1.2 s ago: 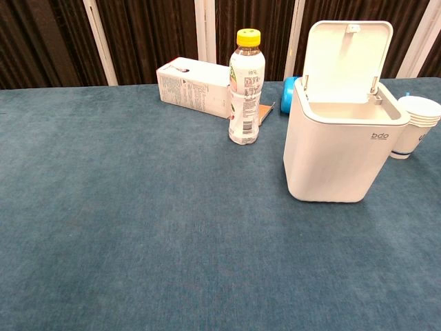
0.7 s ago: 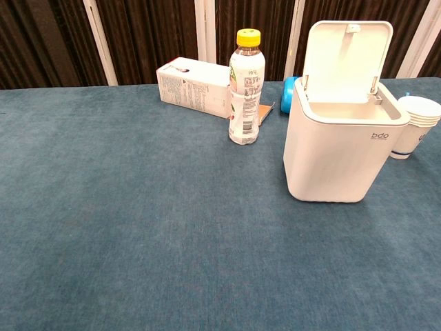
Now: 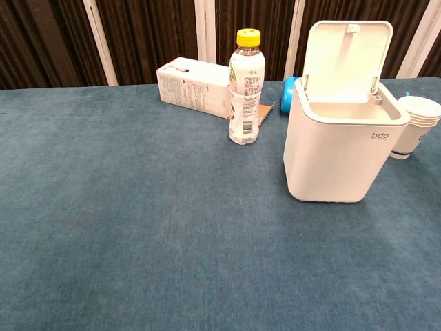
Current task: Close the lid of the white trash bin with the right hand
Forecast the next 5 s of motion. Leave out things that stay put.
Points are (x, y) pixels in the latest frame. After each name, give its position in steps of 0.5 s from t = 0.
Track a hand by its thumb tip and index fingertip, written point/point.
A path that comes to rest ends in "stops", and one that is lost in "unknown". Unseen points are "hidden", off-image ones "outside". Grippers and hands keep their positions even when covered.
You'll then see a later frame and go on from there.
white trash bin lid: (345, 61) (345, 61) (345, 61) (347, 61) (350, 67) (347, 86) (347, 96) stops
right robot hand: outside outside (403, 8)/(383, 5) (389, 26)/(360, 28) (391, 35)/(359, 44) (388, 66)/(350, 81) (385, 90)/(349, 102) (385, 98)/(349, 108) (393, 86)/(357, 88) (418, 37)/(380, 21) outside

